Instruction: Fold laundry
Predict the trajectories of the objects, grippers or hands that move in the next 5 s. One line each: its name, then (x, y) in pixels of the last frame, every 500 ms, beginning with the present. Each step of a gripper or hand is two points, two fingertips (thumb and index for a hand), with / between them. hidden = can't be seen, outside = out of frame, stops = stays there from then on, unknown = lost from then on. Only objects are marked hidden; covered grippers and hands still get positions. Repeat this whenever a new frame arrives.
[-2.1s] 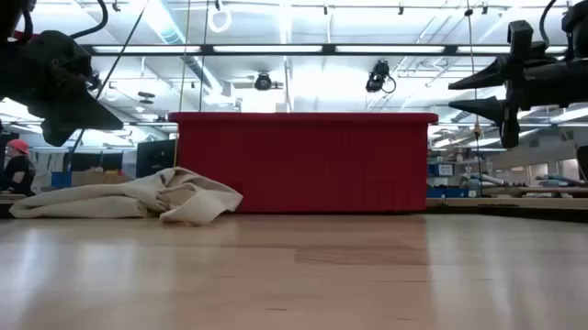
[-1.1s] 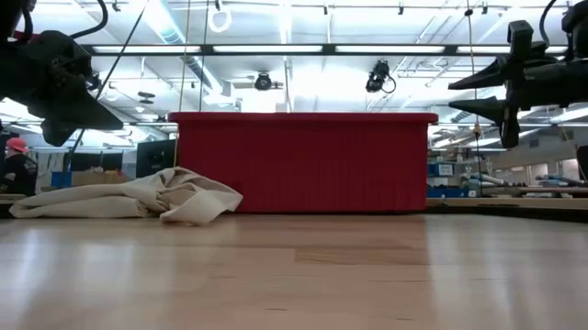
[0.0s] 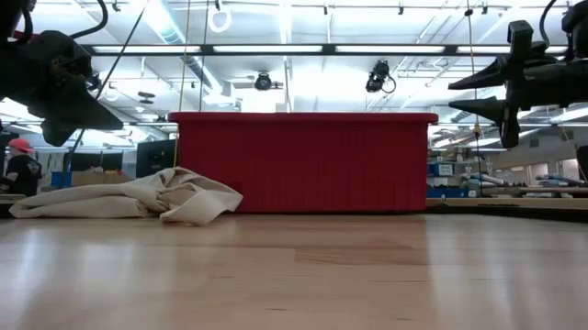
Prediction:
robot's left gripper: (120, 127)/(120, 127) (138, 79)/(138, 79) (142, 61)/(142, 61) (141, 56)/(141, 56) (138, 60)/(138, 60) (142, 36)/(142, 36) (164, 41)/(164, 41) (212, 50)/(212, 50) (264, 69)/(264, 69) (289, 102)/(294, 96) (295, 108)/(310, 101)
robot's right gripper: (446, 91)/(447, 107) (446, 91)/(447, 107) (446, 88)/(447, 104) (461, 38)/(456, 56) (469, 28)/(462, 46) (471, 27)/(465, 44) (399, 5)/(400, 20) (356, 17)/(360, 29) (356, 9)/(361, 21) (354, 20)/(359, 30) (362, 33)/(369, 42)

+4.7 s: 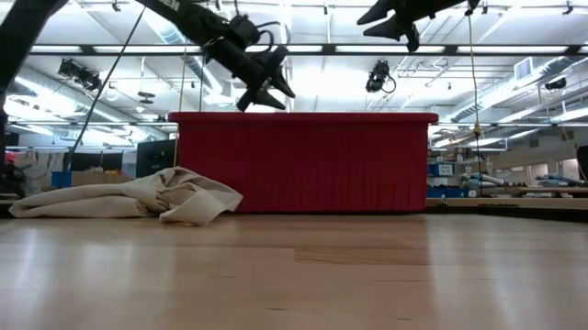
robot's left gripper: (287, 107)/(297, 96) (303, 115)/(320, 110) (303, 123)/(323, 125) (302, 148)/(323, 141) (302, 116)/(322, 110) (303, 129)/(325, 124) (287, 128)/(311, 135) (286, 154)/(310, 160) (291, 143)/(294, 145) (292, 139)/(295, 139) (290, 111)/(293, 111)
robot's right gripper: (357, 26)/(362, 36) (364, 34)/(371, 42) (357, 21)/(361, 32) (354, 3)/(355, 16) (356, 7)/(357, 19) (356, 8)/(357, 20) (356, 8)/(357, 20) (356, 4)/(356, 17) (356, 4)/(356, 17) outside/(364, 10) (368, 8)/(370, 20)

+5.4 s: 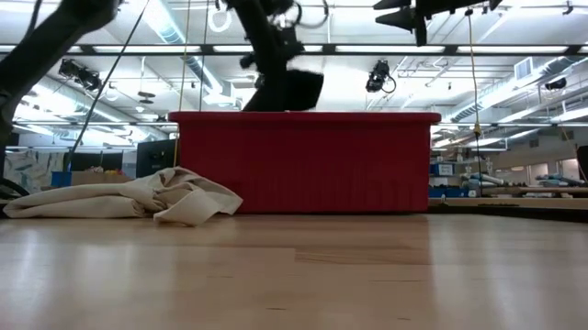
black garment: (278, 108) (263, 54) (162, 60) (119, 108) (96, 164) (83, 197) stops
robot's left gripper: (282, 86)/(284, 86) (270, 28)/(271, 26) (212, 20)/(210, 16) outside (42, 141)/outside (21, 54)/outside (228, 82)/(220, 64) (271, 98)/(284, 82) (267, 128)/(278, 112) (270, 127)/(281, 112) (263, 142)/(276, 128)
robot's right gripper: (373, 11)/(375, 23) (390, 25)/(393, 35) (393, 32)/(397, 41) (396, 43)/(401, 52) (396, 43)/(401, 52) (396, 44)/(401, 53) (394, 39)/(398, 50) (390, 36)/(394, 47) (369, 45)/(374, 55) (334, 60)/(339, 68) (310, 113)/(321, 123)

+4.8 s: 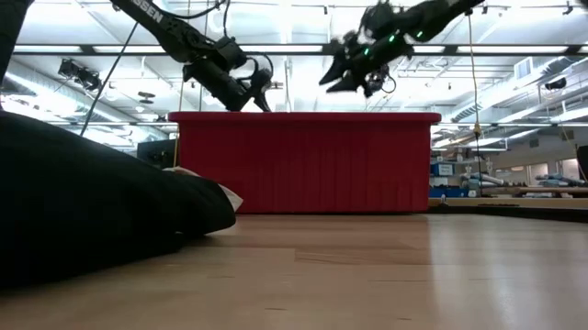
blue plaid garment: hidden hidden hidden hidden hidden (317, 124) (300, 76) (257, 26) (146, 7) (79, 0) (47, 5)
robot's left gripper: (264, 136)/(276, 123) (258, 145)/(272, 133) (253, 147)/(267, 136) (255, 146)/(268, 134) (258, 140)/(270, 127) (258, 86)/(265, 71) (248, 49)/(254, 37) (219, 31)/(223, 17) (192, 13)/outside (184, 10)/outside (184, 11)/outside
robot's right gripper: (317, 88)/(324, 95) (308, 134)/(322, 149) (291, 95)/(299, 118) (300, 139)/(312, 154) (306, 158)/(308, 160) (310, 103)/(311, 104) (312, 45)/(312, 47) outside outside outside outside

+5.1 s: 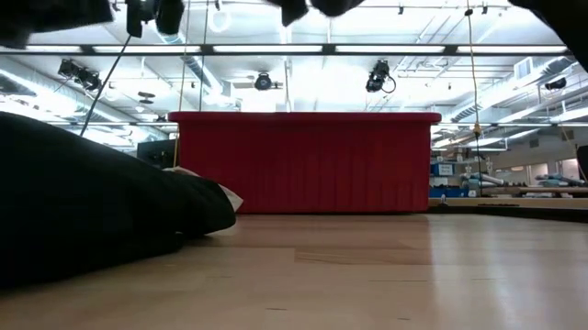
black garment: (83, 197) (85, 212) stops
blue plaid garment: (41, 7) (103, 103) (115, 115) stops
human hand: outside outside outside outside outside outside outside outside (219, 26)/(200, 45) (208, 62)/(180, 92) (216, 36)/(191, 59)
robot's left gripper: (184, 11)/outside (186, 9)/outside (186, 11)/outside (204, 32)/(208, 9) (246, 56)/(252, 37) (277, 76)/(282, 59) (293, 101)/(299, 85) (311, 121)/(318, 107) (308, 159)/(318, 149) (310, 172)/(318, 159) (311, 178)/(320, 170)
robot's right gripper: outside (148, 111)/(163, 152) (195, 23)/(217, 101) outside/(275, 6) outside/(294, 23) (297, 22)/(311, 43) (322, 71)/(334, 86) (338, 66)/(347, 82) (344, 69)/(352, 85) stops

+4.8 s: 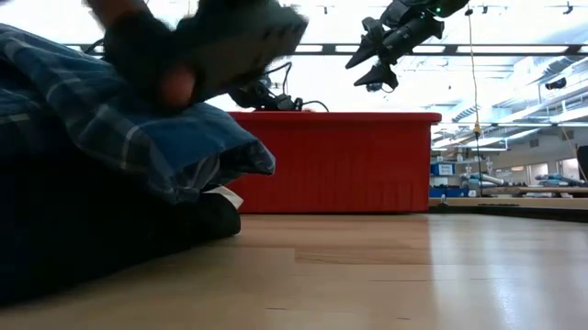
grey garment: hidden hidden hidden hidden hidden hidden (318, 130) (313, 92) (288, 47) (235, 21) (103, 22)
human hand: (210, 60)/(177, 93) (225, 0)/(211, 6) (250, 60)/(234, 78) (256, 91)/(224, 113) (243, 82)/(187, 101) outside outside outside outside outside outside
robot's left gripper: (315, 171)/(322, 157) (315, 156)/(320, 151) (320, 157)/(326, 154) (316, 182)/(323, 175) (319, 181)/(322, 176) (311, 155)/(311, 155) (315, 113)/(315, 112) (312, 77)/(312, 76) (285, 0)/outside outside outside
robot's right gripper: (345, 67)/(352, 84) (345, 67)/(352, 84) (343, 66)/(351, 84) (338, 62)/(345, 80) (338, 61)/(344, 79) (347, 63)/(354, 80) (352, 60)/(359, 76) (372, 56)/(380, 71) (389, 53)/(397, 66) (382, 38)/(387, 54) (375, 35)/(380, 52)

